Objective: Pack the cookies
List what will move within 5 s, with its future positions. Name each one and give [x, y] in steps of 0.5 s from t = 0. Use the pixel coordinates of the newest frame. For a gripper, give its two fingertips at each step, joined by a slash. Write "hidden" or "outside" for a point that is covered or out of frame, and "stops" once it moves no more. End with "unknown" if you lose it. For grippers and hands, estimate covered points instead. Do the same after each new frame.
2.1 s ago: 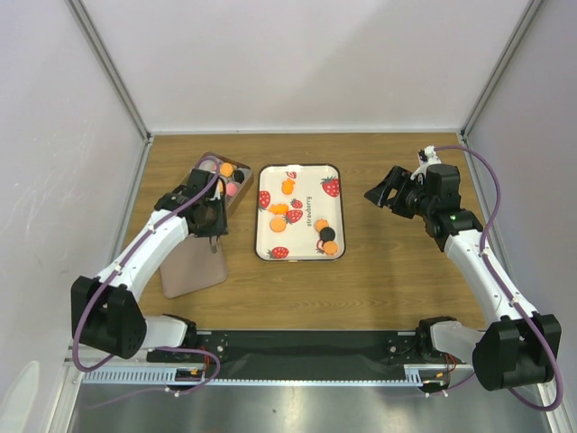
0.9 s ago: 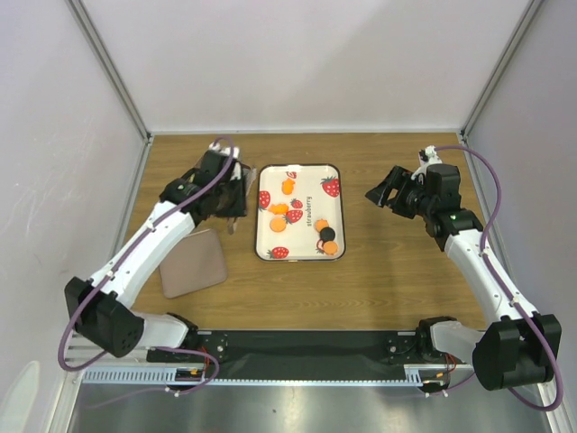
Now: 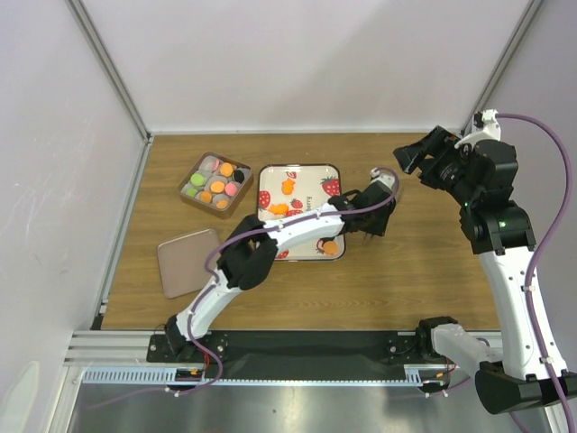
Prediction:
metal tongs: [380, 208] [381, 213] [383, 220] stops
square brown tin lid: [192, 263] [192, 263] [192, 263] [192, 263] [192, 263] [192, 263] [192, 263] [192, 263] [193, 265] [195, 269] [212, 250]
robot's left gripper: [373, 225]/[384, 228] [368, 227]/[386, 233] [368, 223]/[391, 231] [333, 181]/[357, 183] [195, 184]/[222, 172] [164, 223]/[192, 211] [159, 235]/[189, 223] [156, 234]/[186, 221] [156, 234]/[186, 221] [154, 231]/[184, 219] [161, 228]/[192, 216]
robot's right gripper: [397, 150]/[418, 160] [397, 154]/[419, 165] [397, 154]/[419, 165] [406, 148]/[429, 158] [318, 184]/[341, 187] [243, 232]/[260, 228] [220, 248]/[234, 244] [217, 250]/[227, 246] [220, 251]/[227, 248] [224, 251]/[224, 251] [239, 229]/[239, 229]

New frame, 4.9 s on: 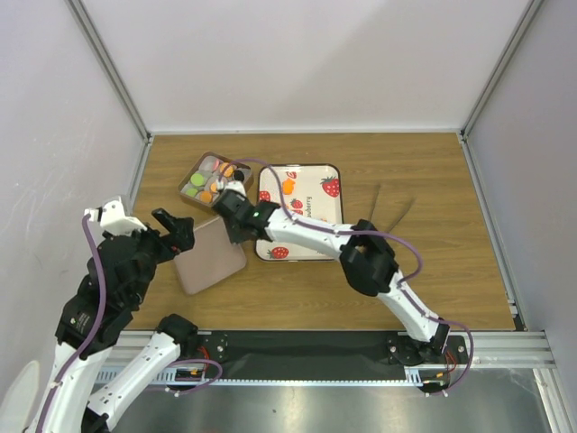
square brown tin lid: [208, 255] [243, 209] [258, 196] [255, 196] [254, 195] [242, 193] [233, 202] [239, 203] [243, 199] [247, 188] [262, 158]
robot's left gripper: [159, 229]/[190, 217] [172, 218]/[206, 208] [203, 204]/[228, 193] [227, 196]/[238, 189] [236, 191]/[237, 190] [221, 190]/[222, 189] [215, 204]/[216, 202] [220, 205]/[221, 203] [222, 205]/[225, 199] [199, 184]/[212, 156] [163, 147]/[173, 129]
robot's right gripper: [237, 236]/[237, 236] [277, 196]/[277, 196] [294, 188]/[294, 188] [289, 191]/[289, 191] [286, 190]/[292, 190] [284, 197]/[307, 188] [250, 239]/[269, 210] [241, 238]/[253, 212] [244, 226]/[245, 223] [246, 217]/[247, 214] [266, 157]/[268, 155]

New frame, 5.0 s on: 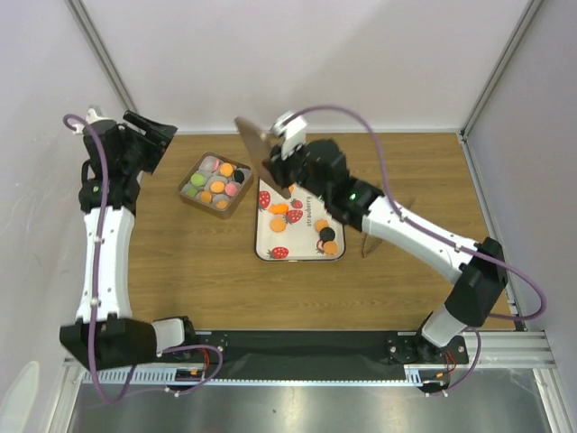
square brown tin lid: [262, 158] [251, 153] [240, 151] [239, 147] [236, 155] [230, 162] [225, 171] [222, 181] [221, 185] [224, 187] [227, 190]
square tin of colourful cookies: [215, 184] [215, 184] [215, 184] [216, 185] [219, 188] [223, 193] [224, 194] stops
robot's left gripper: [163, 148]/[174, 128] [165, 164]/[173, 153] [166, 163]/[171, 156] [181, 169]/[184, 164] [187, 188]/[190, 184] [191, 199]/[193, 195] [178, 200]/[180, 193] [172, 203]/[177, 188] [179, 195]/[185, 179] [185, 190]/[192, 174] [188, 188]/[195, 173]
robot's right gripper: [264, 162]/[267, 160] [262, 148]/[263, 149] [257, 147]/[257, 149] [256, 145]/[256, 146] [251, 152]/[251, 154] [246, 157]/[247, 158] [241, 165]/[241, 166] [236, 173]/[237, 175] [236, 177]/[237, 179] [240, 180]/[241, 182] [246, 182]/[247, 184]

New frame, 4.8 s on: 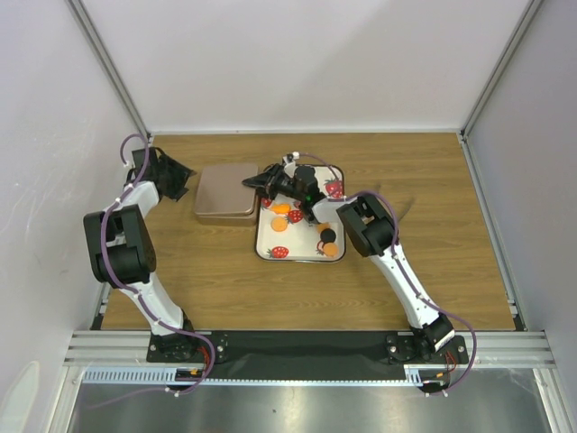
robot's left gripper: [188, 188]/[195, 173] [188, 188]/[196, 173] [192, 188]/[200, 174] [198, 189]/[206, 174] [200, 190]/[208, 176] [200, 187]/[210, 174] [201, 187]/[210, 174] [201, 187]/[211, 174] [201, 187]/[211, 174] [200, 188]/[212, 173] [191, 184]/[206, 168]
robot's right gripper: [244, 182]/[245, 184] [251, 182]/[252, 185] [259, 184]/[259, 187] [263, 184]/[264, 188] [260, 177]/[265, 184] [257, 169]/[265, 177] [257, 178]/[267, 185] [254, 178]/[264, 185] [256, 180]/[262, 185] [254, 180]/[264, 186] [254, 174]/[269, 183]

